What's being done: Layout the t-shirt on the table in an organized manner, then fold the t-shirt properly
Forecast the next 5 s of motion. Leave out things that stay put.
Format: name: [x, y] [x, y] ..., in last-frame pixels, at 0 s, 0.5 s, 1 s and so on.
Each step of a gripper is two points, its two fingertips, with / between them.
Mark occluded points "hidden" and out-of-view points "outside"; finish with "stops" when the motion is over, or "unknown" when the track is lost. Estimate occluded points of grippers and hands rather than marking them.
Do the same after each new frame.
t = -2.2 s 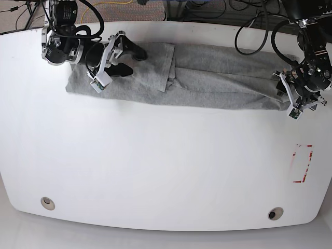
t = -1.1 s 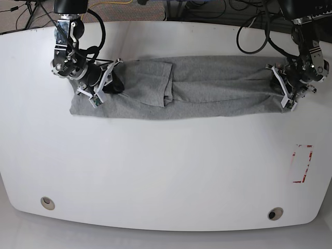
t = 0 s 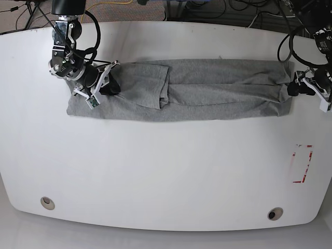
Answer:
grey t-shirt: [179, 90] [177, 92] [176, 93] [174, 95] [159, 95] [150, 95] [147, 94] stops
robot's left gripper: [306, 96]/[291, 96] [291, 95]/[277, 95] [268, 95]/[266, 94] [265, 108]/[262, 106] [226, 114]/[223, 111] [191, 113]/[188, 109] [179, 112]/[174, 105] [174, 127]/[162, 110] [208, 123]/[196, 108] [169, 122]/[159, 106] [155, 118]/[144, 103]

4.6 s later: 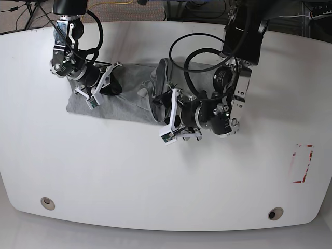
robot's left gripper: [165, 122]/[155, 106] [151, 120]/[140, 105] [159, 131]/[148, 115] [172, 126]/[162, 111] [159, 115]/[149, 101] [146, 102]/[145, 101] [149, 113]/[149, 111] [149, 122]/[148, 121] [145, 126]/[145, 125] [149, 137]/[140, 122] [198, 131]/[189, 121]

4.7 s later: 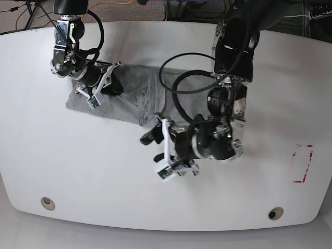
robot's left gripper: [153, 155]/[143, 140] [198, 129]/[194, 125] [211, 115]/[207, 111] [211, 114]/[208, 111] [212, 112]/[208, 109] stops
robot's right gripper: [120, 88]/[117, 90] [120, 88]/[116, 90] [120, 89]/[117, 91] [133, 103]/[115, 114] [177, 117]/[164, 128] [192, 112]/[181, 123] [161, 95]/[151, 105] [139, 90]/[127, 102] [162, 91]/[150, 103] [174, 78]/[163, 89] [154, 57]/[144, 68]

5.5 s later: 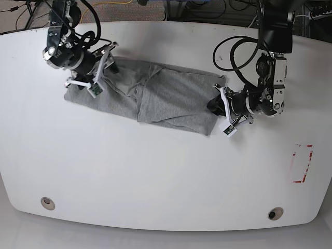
grey t-shirt: [145, 93] [145, 93] [148, 94] [151, 94] [154, 94] [157, 95] [156, 99] [166, 103] [173, 106] [176, 107] [174, 105]
robot's left gripper: [214, 110]/[210, 107] [214, 109]/[210, 106] [215, 109]/[212, 106] [222, 109]/[219, 107] [225, 108]/[221, 105] [225, 108]/[221, 105] [224, 107]/[220, 105] [218, 106]/[215, 103] [208, 109]/[204, 106] stops
robot's right gripper: [116, 74]/[103, 84] [77, 97]/[63, 99] [69, 90]/[61, 87] [89, 83]/[81, 81] [107, 88]/[100, 86] [97, 90]/[95, 90] [87, 102]/[85, 102] [128, 109]/[126, 111] [169, 115]/[167, 117] [194, 114]/[192, 116] [200, 105]/[192, 113]

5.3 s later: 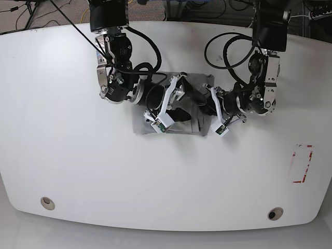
grey t-shirt: [173, 104] [179, 107] [182, 107] [183, 107] [182, 107] [181, 107] [179, 107] [176, 109] [172, 111] [167, 109] [166, 110]
robot's left gripper: [206, 111]/[202, 108] [214, 120]/[202, 113] [229, 138]/[216, 131] [315, 152]/[300, 149] [316, 141]/[301, 135] [247, 139]/[233, 127] [198, 124]/[186, 110] [200, 106]/[189, 94] [195, 121]/[185, 109] [184, 132]/[177, 118] [185, 145]/[179, 129]
robot's right gripper: [203, 105]/[190, 118] [192, 105]/[179, 118] [184, 108]/[172, 120] [179, 121]/[171, 129] [176, 124]/[169, 129] [166, 140]/[157, 148] [142, 131]/[134, 137] [148, 125]/[141, 129] [141, 109]/[136, 111] [150, 85]/[146, 88] [147, 84]/[138, 91]

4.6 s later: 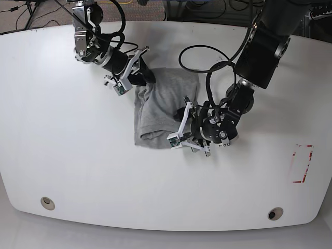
grey t-shirt: [166, 108] [166, 110] [168, 110] [180, 112] [192, 113] [214, 113] [274, 107] [307, 94] [320, 89] [322, 91] [323, 91]
robot's left gripper: [182, 135]/[175, 120] [186, 151]/[180, 135] [180, 153]/[169, 138] [169, 129]/[154, 120] [175, 117]/[162, 108] [223, 120]/[210, 110] [281, 113]/[269, 103] [318, 98]/[306, 89] [328, 111]/[316, 101] [330, 143]/[317, 131] [286, 143]/[270, 135]
robot's right gripper: [152, 82]/[148, 86] [142, 88]/[128, 97] [121, 109]/[99, 120] [117, 111]/[95, 122] [118, 111]/[96, 122] [118, 111]/[96, 122] [120, 109]/[98, 122] [120, 109]/[98, 121] [120, 104]/[99, 116] [120, 106]/[98, 119] [115, 115]/[92, 128]

